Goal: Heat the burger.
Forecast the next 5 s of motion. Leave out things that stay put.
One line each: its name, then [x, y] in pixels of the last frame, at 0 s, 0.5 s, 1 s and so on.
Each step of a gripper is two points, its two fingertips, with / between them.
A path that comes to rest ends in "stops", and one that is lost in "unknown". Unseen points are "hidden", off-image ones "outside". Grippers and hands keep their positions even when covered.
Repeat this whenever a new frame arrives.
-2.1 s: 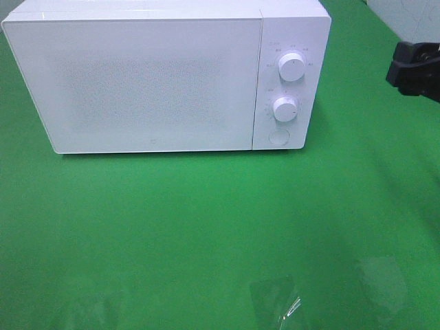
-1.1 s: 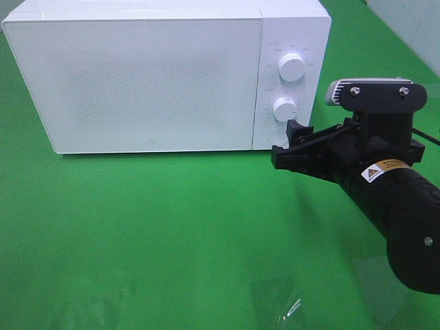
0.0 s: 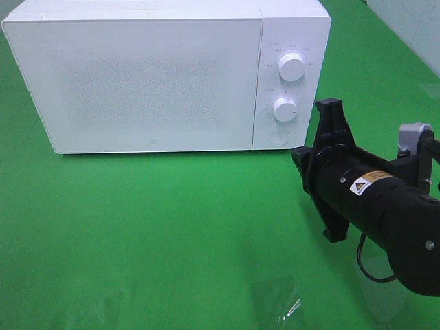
white microwave door: [142, 85] [142, 85] [142, 85] [142, 85] [142, 85] [142, 85] [142, 85] [142, 85] [128, 100] [105, 126] [82, 151]
right gripper: [293, 154]/[298, 150] [287, 164]/[292, 159] [283, 160]/[287, 156] [280, 143]/[284, 139] [278, 139]/[282, 135] [279, 139]/[283, 135] [278, 138]/[282, 134] [276, 137]/[280, 133] [275, 137]/[279, 133] stops

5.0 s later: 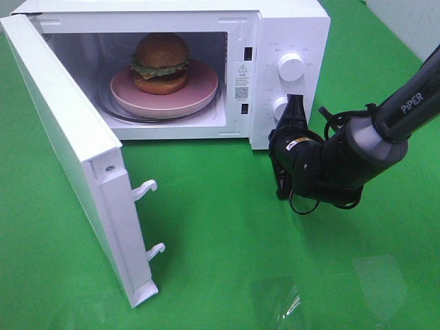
white microwave door: [82, 151] [74, 157] stops
right gripper: [272, 140]/[276, 135] [274, 138]/[278, 133] [269, 157]/[273, 151] [287, 151]/[289, 144] [307, 154]/[310, 147] [326, 157]/[331, 151] [336, 163]/[341, 156] [324, 174]/[329, 168] [274, 155]/[279, 148] [230, 136]/[235, 126] [205, 133]/[210, 117]

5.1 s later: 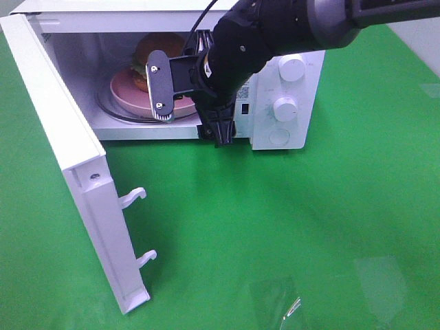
pink plate: [164, 89] [164, 89] [164, 89] [164, 89] [164, 89] [164, 89] [166, 91] [168, 93] [168, 96] [166, 99] [169, 104]
burger with lettuce: [161, 64] [161, 64] [161, 64] [161, 64] [161, 64] [161, 64] [164, 66] [169, 69] [169, 71] [162, 72] [161, 75]
right gripper: [199, 132]/[205, 115] [188, 123]/[192, 103] [185, 119]/[189, 99] [183, 117]/[187, 98] [176, 115]/[180, 99] [175, 112]/[178, 103] [176, 113]/[179, 105] [179, 116]/[181, 107] [181, 118]/[182, 110] [185, 120]/[184, 112] [193, 126]/[192, 117]

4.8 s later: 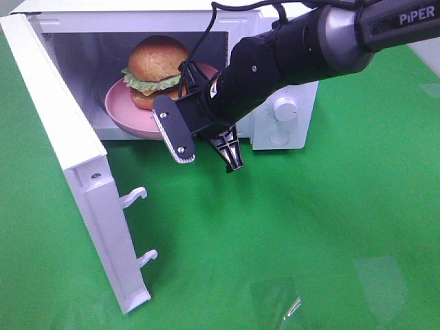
pink plate: [166, 101] [174, 108] [181, 114] [189, 121] [214, 126] [245, 130] [294, 129] [351, 121] [403, 132] [434, 136] [439, 129]
burger with lettuce: [158, 74] [165, 78] [172, 83] [179, 88] [209, 89] [243, 92] [292, 87] [353, 73] [403, 85] [434, 86] hidden
right gripper: [188, 123]/[187, 115] [201, 129]/[200, 121] [214, 136]/[212, 127] [226, 142]/[225, 133] [253, 148]/[252, 139] [292, 155]/[291, 146] [347, 157]/[347, 147] [397, 148]/[397, 138] outside outside outside

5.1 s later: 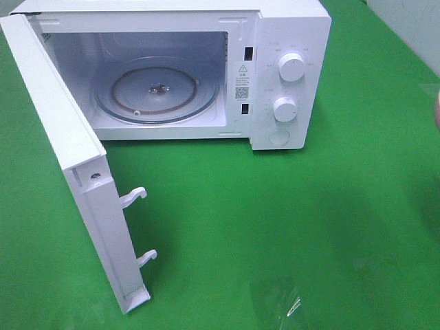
pink plate: [439, 127] hidden hidden hidden hidden hidden hidden [439, 217] stops
right gripper: outside outside [439, 199]/[439, 189] [439, 196]/[439, 186] [433, 199]/[435, 189] [423, 207]/[430, 198] [419, 209]/[432, 201] [403, 200]/[433, 191] [381, 153]/[397, 158] outside outside

